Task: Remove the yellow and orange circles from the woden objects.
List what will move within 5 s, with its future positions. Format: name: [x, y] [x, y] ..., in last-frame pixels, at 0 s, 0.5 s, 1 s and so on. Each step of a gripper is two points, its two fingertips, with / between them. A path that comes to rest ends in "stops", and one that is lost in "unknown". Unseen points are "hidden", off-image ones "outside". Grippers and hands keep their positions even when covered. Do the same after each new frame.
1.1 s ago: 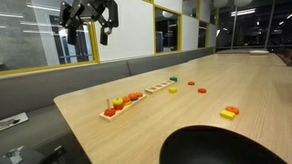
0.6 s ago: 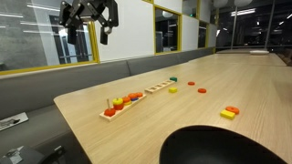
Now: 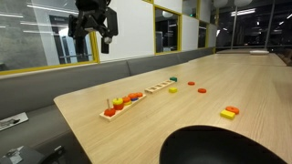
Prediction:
gripper: [105, 54]/[82, 54] [104, 70]/[89, 67] [112, 77]/[100, 73] [121, 90]/[110, 84] [124, 100]/[113, 94] [124, 106]/[112, 99] [124, 109]/[112, 102] [126, 108]/[115, 101] [129, 106]/[118, 99] stops

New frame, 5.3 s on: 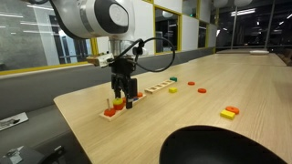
yellow ring: [118, 101] [120, 100] [122, 95] [128, 91] [144, 97] [154, 109] [157, 110] stops
orange ring: [118, 105] [121, 103] [122, 98] [129, 94] [144, 100] [154, 112] [157, 114] stops
gripper: [129, 108]/[118, 101] [126, 107]/[121, 104] [127, 101]/[122, 98] [133, 94]/[128, 92] [151, 101]/[145, 98] [159, 116]/[153, 111] [164, 117]/[157, 110] [172, 106]/[161, 97] [175, 81]/[160, 77] [168, 53]/[145, 53] [153, 37]/[124, 37]

